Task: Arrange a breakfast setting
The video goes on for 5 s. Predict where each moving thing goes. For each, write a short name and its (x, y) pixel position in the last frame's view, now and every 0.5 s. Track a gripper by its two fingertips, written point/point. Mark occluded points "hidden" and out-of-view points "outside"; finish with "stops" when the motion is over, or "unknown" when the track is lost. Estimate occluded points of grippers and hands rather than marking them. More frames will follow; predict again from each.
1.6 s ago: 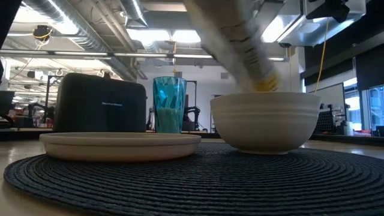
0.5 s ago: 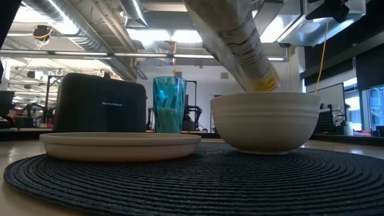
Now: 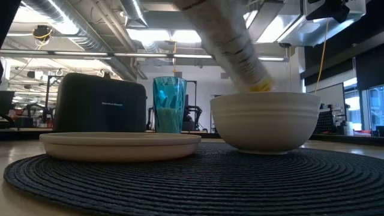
yellow Panda Puffs cereal box: (223, 29) (222, 28) (222, 28) (221, 27) (214, 17) (210, 5) hidden hidden hidden hidden (223, 5)
robot's left gripper: outside outside outside outside outside outside outside outside outside outside (213, 11)/(214, 3)
robot's right gripper: (307, 5)/(307, 20) (307, 5)/(307, 20) (307, 5)/(307, 20) (309, 6)/(308, 22) outside/(302, 3) outside outside outside outside outside outside

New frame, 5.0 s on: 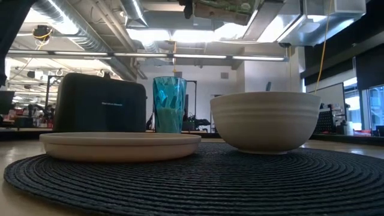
yellow Panda Puffs cereal box: (223, 5) (238, 14) (254, 24) (265, 43) (275, 68) (284, 93) (287, 97) stops
robot's left gripper: (213, 11)/(214, 3) (214, 13)/(216, 1) (208, 2)/outside (203, 12)/outside (203, 12)/outside (206, 11)/outside (196, 12)/outside (165, 36)/(174, 24) (121, 63)/(126, 61) (105, 74)/(109, 73) (91, 81)/(95, 81)
robot's right gripper: outside outside outside (285, 54)/(285, 55) (299, 86)/(299, 86) (295, 86)/(298, 87) (288, 62)/(298, 67) (287, 26)/(297, 32) (273, 21)/(280, 31) (275, 27)/(283, 37) (271, 29)/(278, 38)

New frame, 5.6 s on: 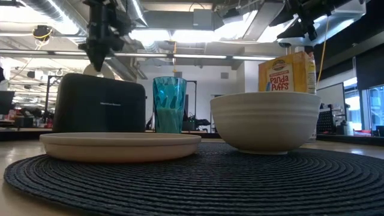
bagel half: (99, 77) (116, 26) (127, 71) (124, 122) (119, 131) stops
robot's left gripper: (97, 73)/(98, 73) (113, 25)/(113, 24) (117, 73)/(117, 72) (118, 111)/(119, 104) (80, 90)/(85, 83) (39, 39)/(47, 28) outside outside outside outside outside
robot's right gripper: (270, 27)/(278, 38) (268, 21)/(275, 33) (265, 2)/(269, 17) (265, 0)/(268, 15) outside/(266, 12) outside/(257, 9) outside/(255, 12) outside outside/(219, 4) outside/(227, 2) outside/(226, 3)

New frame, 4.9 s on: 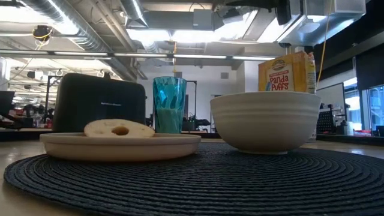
red apple: hidden hidden hidden hidden (13, 4) (61, 3) (120, 3) (153, 2) (147, 0) hidden hidden
robot's right gripper: outside/(227, 3) outside/(226, 4) outside/(226, 3) outside outside outside outside outside/(170, 9) outside outside outside

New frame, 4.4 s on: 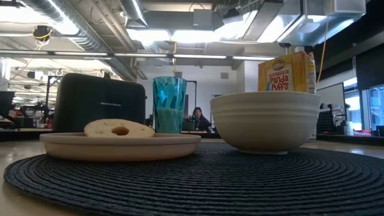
red apple: hidden hidden hidden hidden hidden hidden hidden (125, 35) (103, 88) (91, 108) (85, 108)
robot's left gripper: outside outside outside outside outside outside outside outside (114, 75)/(114, 75) (96, 82)/(93, 80) (110, 45)/(100, 35)

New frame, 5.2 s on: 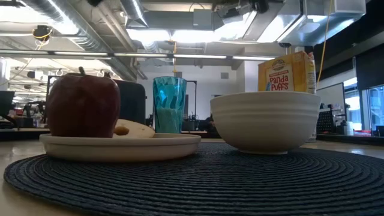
teal faceted cup: (170, 106) (170, 106) (170, 106) (170, 106) (170, 106) (173, 103) (177, 99) stops
robot's left gripper: outside (140, 14)/(143, 7) (146, 39)/(151, 33) (173, 57)/(178, 51) (170, 87)/(174, 83) (172, 95)/(172, 95) (182, 76)/(183, 76) (178, 91)/(178, 91) (182, 92)/(181, 90) (189, 57)/(189, 51) (187, 47)/(188, 42)
robot's right gripper: outside/(215, 3) (200, 16)/(211, 39) (210, 9)/(215, 23) (234, 12)/(245, 21) (251, 30)/(264, 40) (252, 31)/(266, 40) (251, 32)/(265, 41) (252, 44)/(267, 54) (264, 61)/(283, 70) (263, 80)/(282, 85) (261, 95)/(270, 97)

